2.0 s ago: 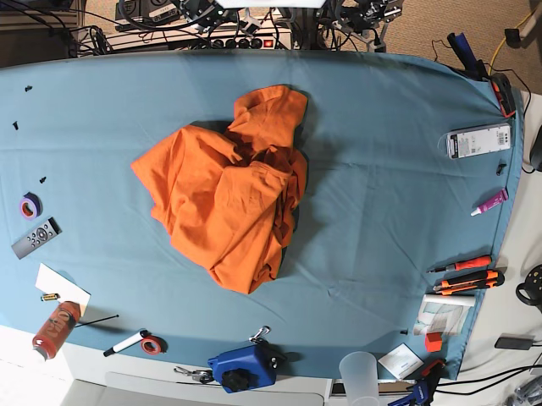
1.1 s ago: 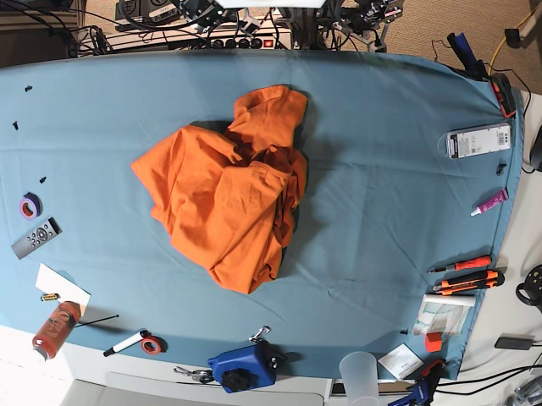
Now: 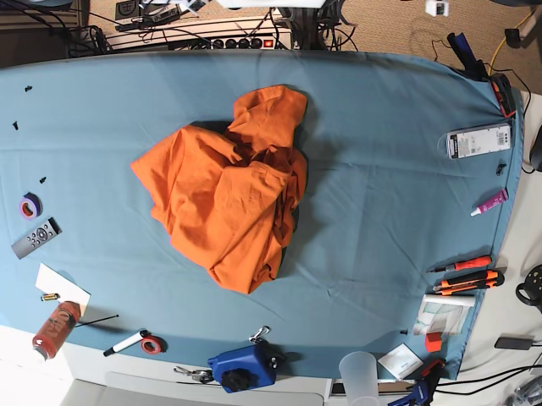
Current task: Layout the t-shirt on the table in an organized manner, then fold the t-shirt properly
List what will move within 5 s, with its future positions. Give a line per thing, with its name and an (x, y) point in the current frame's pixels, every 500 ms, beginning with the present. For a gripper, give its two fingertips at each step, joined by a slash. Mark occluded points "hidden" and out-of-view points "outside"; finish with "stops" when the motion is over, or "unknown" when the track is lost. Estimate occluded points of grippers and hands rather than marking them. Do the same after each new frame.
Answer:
orange t-shirt: (231, 191) (231, 191) (231, 191) (231, 191) (231, 191) (231, 191) (233, 193) (247, 191) (256, 189) (257, 190) (257, 197)
robot's left gripper: (407, 2)/(407, 2) outside (392, 19)/(391, 19) (397, 92)/(396, 92) (373, 119)/(343, 100) (305, 131)/(278, 111) (287, 133)/(273, 124) (352, 155)/(351, 154) (347, 142)/(346, 142) (348, 146)/(347, 145) (354, 147)/(352, 147)
robot's right gripper: outside outside (136, 67)/(136, 68) (124, 100)/(124, 101) (124, 108)/(103, 118) (113, 125)/(93, 132) (111, 127)/(91, 135) (164, 136)/(147, 151) (260, 132)/(251, 155) (308, 161)/(297, 180) (253, 243)/(251, 244)

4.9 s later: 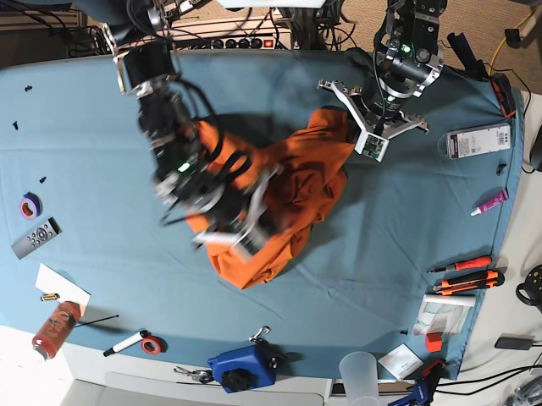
orange t-shirt: (258, 195) (246, 215) (233, 229) (238, 227) (239, 227) (239, 227) (240, 227) (236, 227) (213, 202) (213, 186) (217, 188)
robot's left gripper: (354, 147)/(352, 147) (354, 147)/(353, 147) (354, 147)/(353, 147) (362, 154)/(361, 154) (372, 158)/(371, 158) (372, 158)/(371, 158) (369, 157)/(368, 157) (369, 157)/(368, 157) (368, 154)/(367, 153) (384, 121)/(383, 121) (409, 146)/(408, 146)
robot's right gripper: (269, 223)/(267, 225) (136, 321)/(134, 321) (104, 344)/(93, 343) (103, 314)/(86, 312) (147, 207)/(134, 204) (181, 223)/(168, 219) (177, 242)/(165, 239) (151, 232)/(149, 231) (70, 163)/(69, 163) (43, 148)/(42, 148) (21, 166)/(21, 166)

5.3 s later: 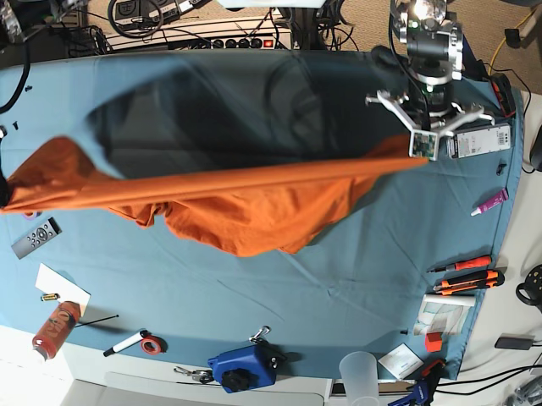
orange t-shirt: (218, 193) (222, 211) (250, 228) (249, 222) (240, 256) (246, 252) (252, 248) (252, 248) (252, 248) (252, 248) (257, 250)
robot's left gripper: (434, 162)/(432, 162) (497, 209)/(496, 209) (538, 218)/(536, 218) (473, 248)/(472, 248) (413, 324)/(412, 324) (415, 342)/(387, 337) (442, 355)/(412, 353) (516, 230)/(488, 229) outside/(524, 189) stops
robot's right gripper: (9, 197)/(8, 198) (5, 244)/(4, 245) outside (58, 293)/(57, 293) (73, 323)/(72, 323) (96, 325)/(84, 321) (49, 301)/(39, 297) (57, 213)/(47, 210) (96, 165)/(87, 161) (129, 192)/(115, 190) (108, 228)/(107, 228)

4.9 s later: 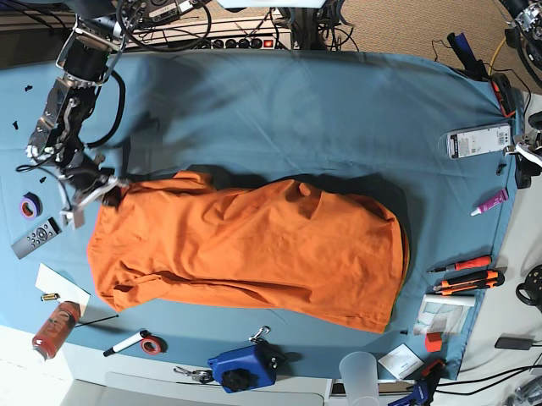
orange t-shirt: (253, 249) (260, 253) (264, 256) (269, 259) (270, 260) (270, 260) (263, 256) (242, 245) (222, 234) stops
robot's left gripper: outside/(524, 191) outside/(521, 192) outside/(517, 193) (538, 191)/(512, 193) (533, 191)/(507, 193) (533, 191)/(507, 193) (533, 191)/(506, 193) (532, 191)/(506, 193) (489, 188)/(464, 185) (377, 176)/(351, 169) (331, 182)/(307, 177)
robot's right gripper: (122, 198)/(121, 198) (82, 299)/(82, 299) (128, 304)/(115, 302) (111, 236)/(100, 233) (113, 236)/(102, 234) (134, 237)/(120, 236) (141, 227)/(140, 227) (106, 238)/(105, 238) (66, 166)/(64, 166) (67, 161)/(65, 161) (67, 161)/(65, 161)

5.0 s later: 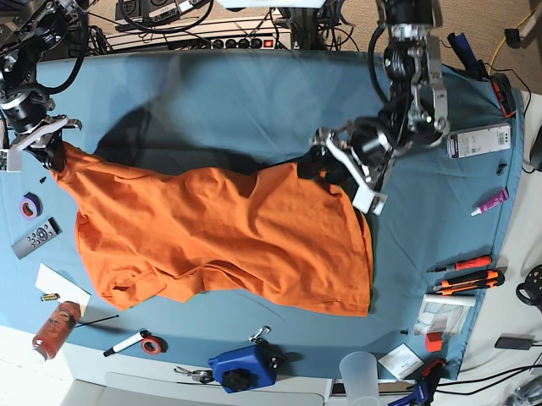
orange t-shirt: (220, 233) (220, 233) (220, 233) (220, 233) (222, 231) (227, 231) (225, 236) (224, 239) (224, 242) stops
robot's left gripper: (330, 185)/(305, 180) (331, 185)/(307, 183) (347, 191)/(326, 189) (331, 189)/(313, 186) (313, 179)/(312, 179) (349, 180)/(348, 180) (397, 207)/(396, 207) (388, 260)/(387, 260) (391, 262)/(371, 258) (330, 205)/(312, 200) (338, 211)/(319, 206)
robot's right gripper: (67, 161)/(65, 161) (67, 162)/(65, 162) (66, 162)/(65, 162) (66, 162)/(65, 162) (64, 167)/(63, 167) (79, 192)/(78, 193) (51, 195)/(50, 195) (73, 235)/(72, 235) (68, 254)/(67, 254) (63, 251)/(62, 250) (65, 251)/(64, 250)

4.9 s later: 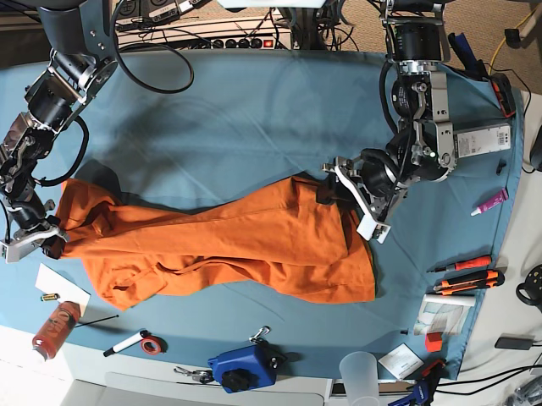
orange t-shirt: (224, 244) (224, 244) (224, 244) (224, 244) (223, 247) (224, 243) (225, 238) (226, 217) (227, 192) (230, 170) (234, 165)
robot's left gripper: (340, 211)/(321, 206) (332, 210)/(312, 204) (328, 206)/(308, 199) (313, 202)/(309, 201) (318, 222)/(316, 221) (368, 242)/(366, 242) (384, 200)/(382, 199) (394, 144)/(392, 143) (406, 99)/(404, 98) (406, 86)/(405, 85) (419, 82)/(396, 69)
robot's right gripper: (65, 251)/(63, 251) (65, 250)/(64, 250) (65, 250)/(64, 250) (66, 251)/(65, 251) (66, 251)/(65, 251) (61, 262)/(61, 262) (58, 256)/(57, 256) (68, 167)/(67, 167) (77, 113)/(76, 113) (95, 90)/(93, 90) (94, 87)/(88, 88)

